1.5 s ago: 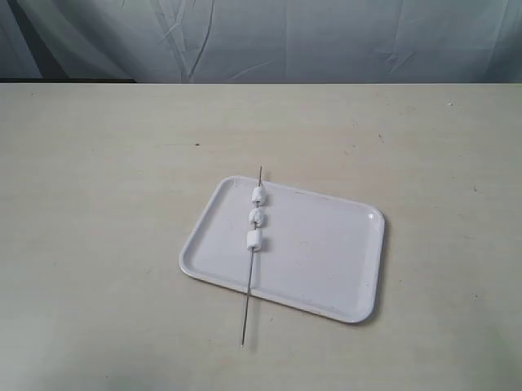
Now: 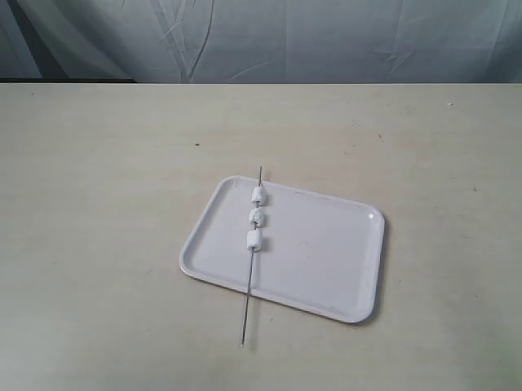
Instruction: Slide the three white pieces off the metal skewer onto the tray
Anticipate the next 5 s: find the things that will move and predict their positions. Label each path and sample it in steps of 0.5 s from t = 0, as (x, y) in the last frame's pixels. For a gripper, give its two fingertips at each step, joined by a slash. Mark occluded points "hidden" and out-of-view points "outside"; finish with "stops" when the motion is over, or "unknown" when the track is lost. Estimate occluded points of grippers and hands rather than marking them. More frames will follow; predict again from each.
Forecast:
metal skewer: (251, 257) (251, 257) (251, 257) (251, 257) (251, 257) (251, 257) (249, 256) (235, 252) (230, 248) (231, 250) (268, 264)
soft white piece: (259, 195) (259, 195) (259, 195) (259, 195) (259, 195) (259, 195) (255, 195) (238, 191) (228, 186) (206, 182) (229, 185)
soft white piece: (256, 217) (256, 217) (256, 217) (256, 217) (256, 217) (256, 217) (253, 216) (236, 213) (229, 208) (215, 206) (242, 211)
soft white piece: (254, 239) (254, 239) (254, 239) (254, 239) (254, 239) (254, 239) (250, 239) (234, 235) (230, 233) (225, 233) (259, 244)
robot's left gripper: outside outside outside (116, 145)/(117, 145) (139, 220)/(154, 218) (155, 250)/(169, 240) (158, 247)/(170, 237) (160, 246)/(172, 236) (160, 243)/(173, 232) (162, 236)/(174, 221) (228, 196)/(235, 174)
robot's right gripper: outside outside outside (347, 194)/(348, 194) (243, 282)/(271, 285) (226, 311)/(256, 317) (217, 325)/(247, 331) (211, 316)/(227, 320) (220, 313)/(222, 314) (250, 323)/(251, 323) (309, 366)/(311, 365)

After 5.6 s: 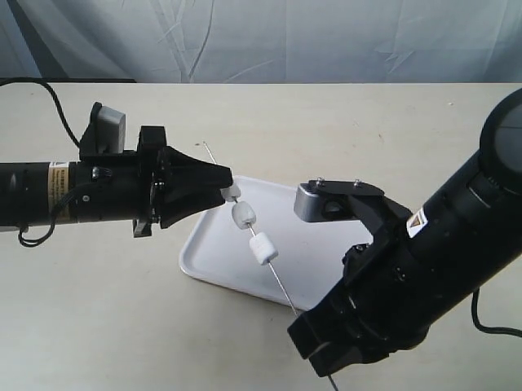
metal skewer: (272, 268) (271, 265) (269, 266) (270, 263) (275, 266) (284, 271) (285, 283) (294, 253) (291, 240) (273, 225) (261, 217)
soft white piece: (230, 189) (230, 187) (229, 186) (229, 180) (226, 164) (221, 141) (208, 188) (257, 246) (273, 244) stops
soft white piece: (243, 215) (241, 209) (240, 209) (239, 205) (245, 208) (254, 214) (250, 229) (262, 193) (263, 181) (251, 170) (244, 164)
soft white piece: (263, 248) (261, 243) (259, 242) (258, 239) (264, 242) (274, 249) (277, 264) (283, 230) (282, 216) (266, 203) (256, 195)
robot's left gripper: (230, 197)/(238, 176) (231, 196)/(238, 180) (231, 194)/(237, 180) (232, 188)/(236, 176) (228, 172)/(232, 161) (222, 144)/(227, 133) (208, 192)/(215, 185) (246, 238)/(257, 228) (250, 205)/(258, 191) (253, 169)/(259, 152) (253, 167)/(259, 149)
robot's right gripper: (308, 364)/(309, 364) (305, 358)/(306, 357) (301, 357)/(303, 356) (300, 354)/(302, 354) (304, 366)/(305, 366) (321, 381)/(323, 381) outside (331, 355)/(332, 354) (321, 305)/(322, 304) (292, 299)/(293, 299) (279, 305)/(281, 305)

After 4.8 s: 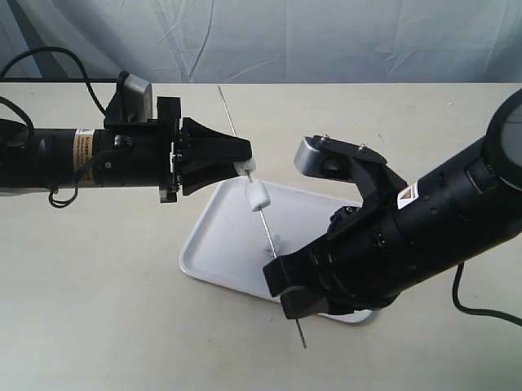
metal skewer: (262, 217) (260, 217) (261, 216) (261, 250) (273, 281) (306, 248) (298, 215) (288, 200) (274, 192) (262, 190) (256, 195)
soft white piece: (244, 164) (243, 164) (240, 161) (194, 129) (164, 131) (233, 221) (241, 227) stops
soft white piece: (257, 195) (255, 195) (255, 196) (250, 225) (259, 255) (294, 226) (291, 197) (284, 184) (272, 177) (259, 173) (252, 176)
robot's left gripper: (253, 167)/(259, 149) (254, 163)/(257, 154) (250, 157)/(252, 150) (201, 122)/(202, 116) (169, 125)/(172, 120) (239, 217)/(244, 215) (244, 224)/(259, 213) (244, 200)/(254, 183) (264, 192)/(274, 176) (265, 185)/(274, 169) (264, 182)/(273, 167)
robot's right gripper: (280, 305)/(282, 305) (279, 305)/(280, 305) (284, 313)/(286, 313) (296, 345)/(298, 345) (309, 367)/(311, 366) (339, 331)/(340, 331) (338, 321)/(339, 321) (304, 279)/(305, 279) (279, 270)/(280, 270) (267, 275)/(268, 275) (260, 281)/(261, 281)

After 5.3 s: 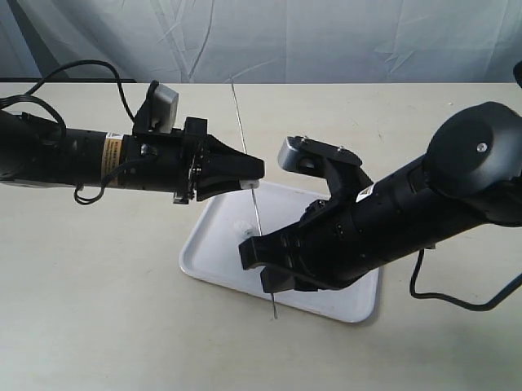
metal skewer: (254, 198) (248, 210) (243, 238) (243, 233) (244, 223) (245, 212) (246, 206) (247, 201) (241, 214) (237, 259) (266, 274)
soft white piece: (249, 178) (241, 180) (234, 204) (235, 200) (239, 199) (241, 196) (243, 190) (245, 186) (228, 166) (187, 145) (167, 150)
robot's left gripper: (265, 180)/(271, 169) (263, 179)/(269, 170) (226, 147)/(229, 136) (231, 168)/(235, 159) (250, 186)/(256, 178) (248, 191)/(258, 176) (249, 192)/(259, 176) (259, 193)/(266, 184) (258, 176)/(263, 169) (186, 134)/(189, 127) (185, 174)/(189, 170)
robot's right gripper: (260, 282)/(261, 282) (252, 294)/(253, 294) (254, 332)/(255, 331) (256, 320)/(257, 320) (252, 310)/(253, 309) (251, 300)/(253, 300) (251, 290)/(252, 289) (250, 288)/(252, 288) (248, 304)/(250, 303) (251, 351)/(253, 350) (279, 354)/(281, 354)

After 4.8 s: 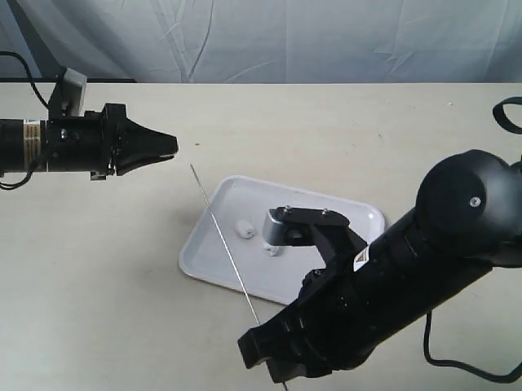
metal skewer: (244, 288) (299, 253) (313, 265) (308, 259) (320, 258) stops
soft white piece: (167, 150) hidden hidden (238, 247) stops
robot's left gripper: (176, 150)/(180, 144) (223, 206)/(229, 205) (239, 243)/(245, 242) (235, 239)/(252, 235) (225, 211)/(243, 211) (214, 178)/(232, 181) (179, 38)/(191, 50) outside outside outside outside
robot's right gripper: (264, 370)/(265, 370) (321, 332)/(322, 332) (357, 350)/(358, 350) (336, 332)/(338, 332) (337, 323)/(342, 321) (331, 310)/(355, 304) (301, 66)/(329, 63) outside (486, 100)/(520, 91) (495, 103)/outside outside

